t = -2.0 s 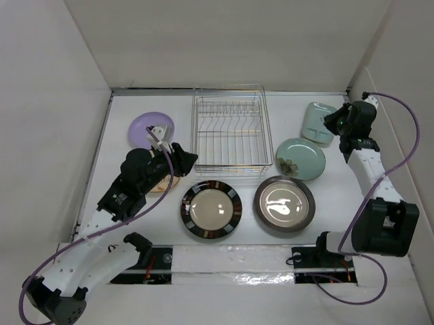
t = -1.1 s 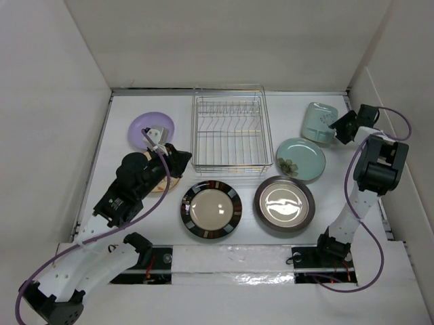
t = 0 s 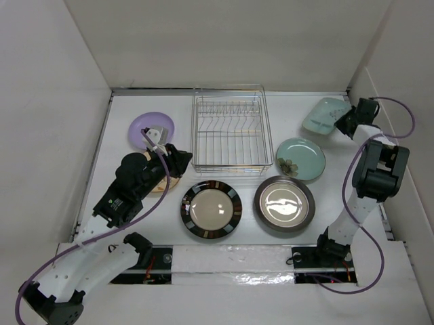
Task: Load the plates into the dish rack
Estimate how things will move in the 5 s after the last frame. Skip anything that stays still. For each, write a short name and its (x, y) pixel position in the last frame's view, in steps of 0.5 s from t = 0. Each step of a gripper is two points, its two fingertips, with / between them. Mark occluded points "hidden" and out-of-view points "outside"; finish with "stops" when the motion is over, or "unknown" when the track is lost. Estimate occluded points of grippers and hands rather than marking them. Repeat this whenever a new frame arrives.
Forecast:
pale green rectangular plate: (326, 116) (285, 70) (269, 90) (266, 100) (260, 106) (260, 102) (261, 101) (260, 99) (259, 97) (256, 110) (256, 110)
robot's left gripper: (186, 151)/(192, 153) (182, 150)/(189, 151) (182, 152)/(187, 152) (186, 162)/(200, 163) (186, 158)/(199, 158) (193, 161)/(199, 161) (190, 159)/(211, 160) (180, 142)/(206, 143) (181, 145)/(207, 148) stops
robot's right gripper: (335, 123)/(335, 123) (301, 75)/(301, 75) (283, 86)/(283, 86) (279, 93)/(279, 93) (270, 96)/(270, 96) (269, 93)/(269, 93) (271, 91)/(271, 91) (275, 90)/(275, 90) (264, 96)/(264, 96) (260, 106)/(260, 106) (256, 103)/(267, 99)

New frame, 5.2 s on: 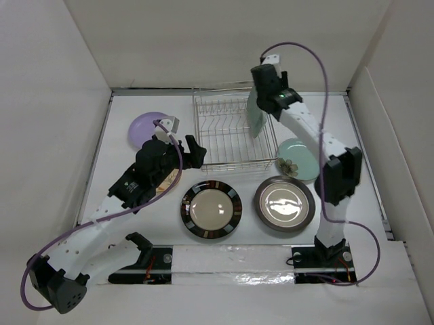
round green flower plate: (300, 159) (300, 159) (300, 159) (311, 156) (300, 119) (260, 73) (255, 84) (253, 93) (250, 103) stops
robot's left gripper: (184, 147)/(205, 149) (194, 149)/(197, 149) (190, 148)/(200, 149) stops
robot's right gripper: (272, 95)/(284, 93) (327, 165)/(336, 174) (316, 169)/(320, 176) (322, 168)/(322, 168) (342, 135)/(342, 135) (278, 66)/(278, 66) (269, 76)/(269, 76) (262, 83)/(262, 83) (255, 96)/(255, 96) (260, 90)/(277, 90) (301, 175)/(313, 181)

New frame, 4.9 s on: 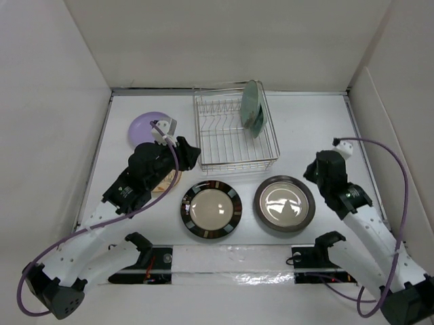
cream plate with grey rim: (285, 204) (285, 204) (288, 201) (303, 184) (314, 164) (314, 163) (314, 163) (317, 162) (318, 114) (253, 68) (244, 80)
robot's right gripper: (308, 165)/(309, 165) (293, 188)/(300, 194) (294, 187)/(294, 187) (314, 172)/(314, 172) (313, 145)/(313, 145) (342, 162)/(349, 178) (325, 179)/(330, 188) (332, 173)/(332, 173) (335, 111)/(335, 111) (270, 60)/(270, 60) (259, 73)/(259, 73)

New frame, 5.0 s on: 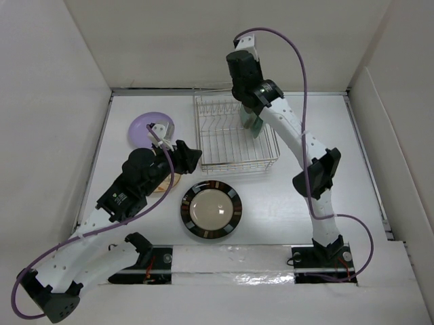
cream plate with grey rim: (243, 81) (242, 95) (243, 97) (243, 98) (242, 99) (242, 104) (247, 106) stops
cream plate with dark striped rim: (211, 209) (211, 209) (211, 209) (211, 209) (211, 209) (211, 209) (211, 209) (211, 209) (209, 209) (205, 214) (207, 227)
robot's left gripper: (188, 147)/(201, 150) (188, 147)/(201, 151) (189, 148)/(201, 151) (189, 148)/(201, 151) (190, 148)/(202, 151) (191, 148)/(204, 151) (192, 148)/(204, 151) (196, 149)/(198, 150) (192, 149)/(201, 150) (192, 148)/(200, 150) (175, 143)/(191, 145)
robot's right gripper: (259, 73)/(259, 73) (251, 80)/(251, 80) (249, 86)/(249, 86) (250, 86)/(250, 86) (249, 91)/(249, 91) (254, 101)/(254, 101) (255, 96)/(271, 95) (241, 168)/(241, 168) (230, 214)/(242, 216) (224, 215)/(224, 215) (229, 220)/(229, 220)

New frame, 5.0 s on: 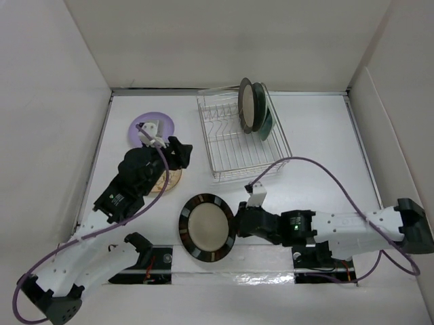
cream plate with dark striped rim: (207, 227) (222, 149) (237, 92) (238, 97) (236, 103) (234, 108) stops
tan plate with bird design: (157, 171) (157, 171) (157, 171) (157, 171) (157, 171) (157, 171) (157, 171) (158, 171) (160, 170) (167, 166) (169, 160)
robot's left gripper: (175, 143)/(191, 145) (163, 139)/(179, 139) (172, 142)/(188, 144) (173, 142)/(189, 144) (173, 142)/(189, 144) (177, 142)/(183, 142) (156, 144)/(163, 141) (124, 179)/(136, 167) (140, 179)/(143, 175) (150, 182)/(152, 180) (145, 173)/(146, 171)
robot's right gripper: (229, 220)/(229, 220) (259, 124)/(259, 124) (254, 89)/(254, 89) (248, 91)/(248, 91) (245, 100)/(245, 100) (238, 110)/(249, 108) (256, 102)/(258, 102) (269, 138)/(269, 138) (273, 137)/(273, 137) (266, 140)/(270, 140) (248, 150)/(261, 146)

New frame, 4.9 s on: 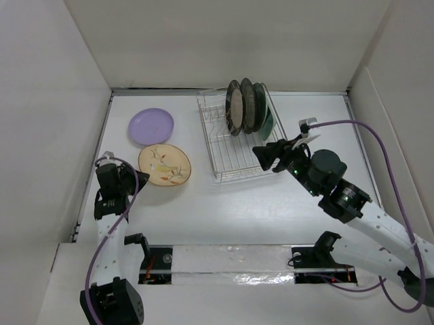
tan plate with bird design: (165, 165) (187, 138) (205, 143) (216, 149) (226, 106) (225, 103) (224, 101) (226, 104) (227, 110) (228, 112) (230, 112)
robot's left gripper: (145, 176)/(147, 174) (155, 139)/(157, 138) (175, 137)/(176, 137) (170, 129)/(188, 128) (169, 127)/(190, 127) (192, 135)/(196, 136) (192, 138)/(202, 141) (187, 137)/(200, 140) (186, 136)/(199, 139) (175, 132)/(190, 132) (167, 130)/(169, 129)
robot's right gripper: (252, 147)/(264, 144) (224, 151)/(239, 145) (217, 133)/(218, 132) (228, 135)/(229, 135) (241, 92)/(242, 92) (233, 86)/(234, 86) (233, 83)/(233, 82) (235, 84)/(235, 84) (230, 98)/(231, 98) (224, 103)/(238, 99) (237, 79)/(247, 78)

